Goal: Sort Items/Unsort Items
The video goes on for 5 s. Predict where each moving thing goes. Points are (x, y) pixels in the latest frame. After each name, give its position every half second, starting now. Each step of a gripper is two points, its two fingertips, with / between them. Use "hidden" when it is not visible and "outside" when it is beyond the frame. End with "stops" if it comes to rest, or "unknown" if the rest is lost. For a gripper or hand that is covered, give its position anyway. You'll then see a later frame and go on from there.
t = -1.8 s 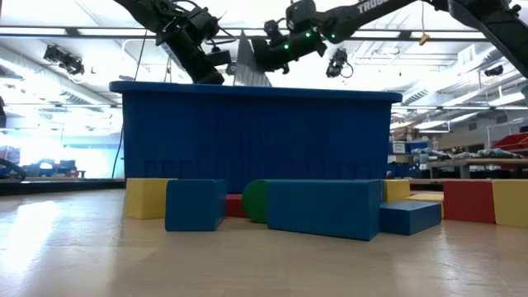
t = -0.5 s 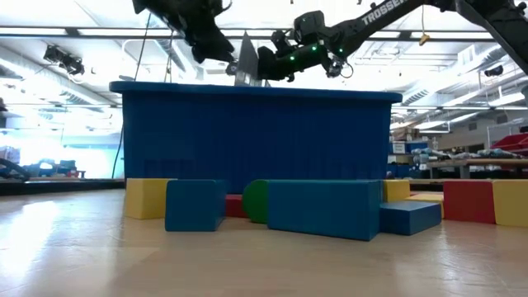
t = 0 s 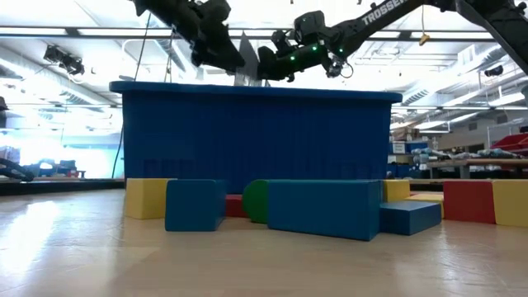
gray slotted divider: (249, 111) (247, 118) (254, 118) (258, 118) (261, 117) (263, 117) stops
robot's left gripper: (239, 73)/(244, 68) (239, 95)/(240, 95) (236, 89)/(240, 86) (219, 76)/(226, 74) (216, 100)/(220, 102) (214, 100)/(218, 100) (215, 100)/(220, 100) (214, 102)/(220, 101) (214, 103)/(219, 102) (214, 103)/(219, 102) (237, 74)/(240, 69)
robot's right gripper: (252, 78)/(252, 78) (252, 77)/(252, 77) (253, 80)/(253, 80) (252, 78)/(252, 78) (251, 76)/(251, 76) (256, 62)/(258, 63) (277, 49)/(286, 58) (267, 73)/(279, 85) (268, 78)/(274, 84) (275, 82)/(275, 82) (284, 49)/(286, 50)

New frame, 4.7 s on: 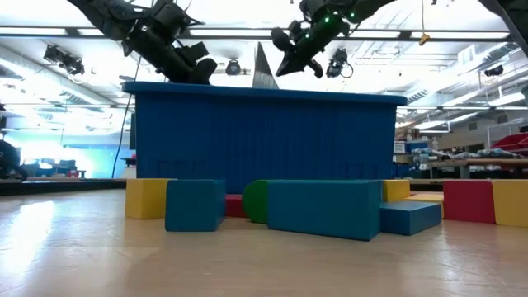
gray slotted divider: (266, 116) (266, 116) (266, 116) (266, 115) (265, 114) (265, 114) (265, 112) (262, 104) (262, 95) (266, 92) (264, 86)
robot's left gripper: (215, 102)/(220, 101) (247, 60)/(250, 55) (252, 52)/(257, 46) (258, 58)/(264, 52) (257, 56)/(264, 50) (255, 53)/(257, 52) (254, 63)/(265, 59) (256, 46)/(257, 46) (257, 18)/(257, 18) stops
robot's right gripper: (276, 73)/(276, 73) (291, 34)/(295, 37) (297, 20)/(303, 24) (297, 20)/(302, 25) (294, 18)/(300, 23) (292, 16)/(297, 20) (289, 12)/(294, 16) (289, 20)/(294, 23) (290, 23)/(295, 26) (285, 76)/(285, 76) (291, 105)/(292, 105)

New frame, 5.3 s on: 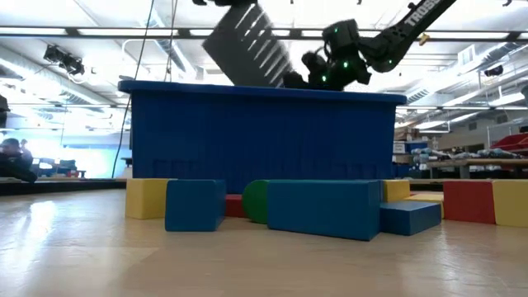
gray slotted divider: (261, 75) (259, 56) (264, 30) (272, 9) (252, 55) (231, 86) (225, 94) (238, 98) (246, 94) (189, 132) (105, 187)
blue square-ended block: (196, 205) (196, 205) (196, 205) (196, 205) (196, 205) (196, 205) (196, 205) (196, 205) (196, 205) (190, 207) (182, 208)
robot's right gripper: (291, 102)/(291, 102) (296, 61)/(296, 61) (321, 20)/(321, 20) (333, 9)/(333, 9) (332, 11)/(332, 11) (332, 15)/(332, 15) (321, 19)/(322, 20) (291, 27)/(296, 31) (281, 24)/(285, 27) (286, 24)/(290, 27) (273, 53)/(275, 56)

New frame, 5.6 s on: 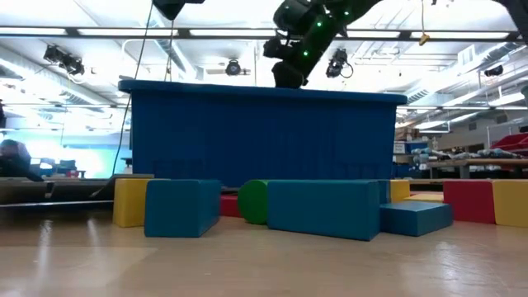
blue plastic bin: (262, 141) (262, 141) (264, 141) (267, 141) (269, 141) (269, 141) (269, 141) (269, 141) (273, 141) (277, 141) (282, 140)
gray slotted divider: hidden hidden hidden hidden (272, 103) (266, 76) (268, 55) (270, 35) (275, 35) (280, 40) (285, 45)
robot's left gripper: outside (212, 12)/(208, 1) (219, 10)/(216, 1) (217, 17)/(215, 9) (204, 14)/(203, 8) (190, 3)/outside (184, 9)/(185, 4) (183, 14)/(184, 11) (183, 12)/(185, 9) outside outside
robot's right gripper: (270, 109)/(273, 108) (267, 88)/(270, 89) (267, 117)/(270, 116) (277, 108)/(277, 108) (275, 75)/(275, 75) (284, 46)/(284, 46) (287, 42)/(287, 42) (290, 11)/(290, 11) (306, 26)/(306, 26) (313, 30)/(313, 30) (310, 26)/(310, 26)

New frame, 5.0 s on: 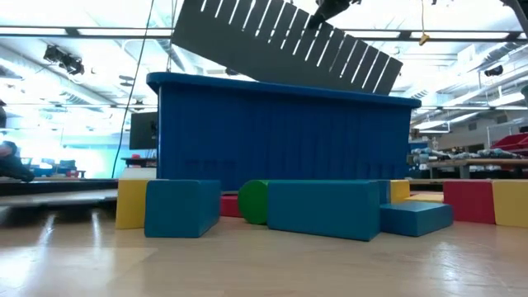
gray slotted divider: (285, 45) (282, 42) (272, 37) (243, 26) (238, 18) (267, 37) (277, 43) (277, 44) (274, 44) stops
robot's left gripper: outside outside outside outside outside outside (210, 2)/(210, 2) stops
robot's right gripper: (310, 26)/(310, 26) (307, 23)/(307, 23) outside outside outside outside (305, 1)/(304, 1) (307, 4)/(306, 6) outside outside outside

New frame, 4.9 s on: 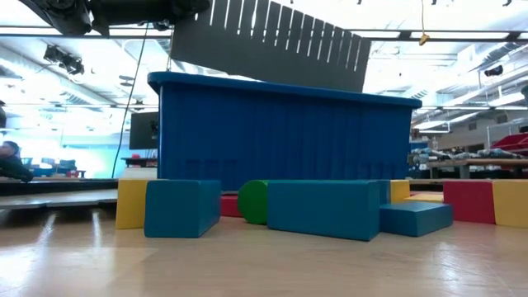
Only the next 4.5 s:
robot's left gripper: (209, 2)/(209, 2) (213, 6)/(213, 6) stops
robot's right gripper: outside (296, 3)/(297, 2) outside stops

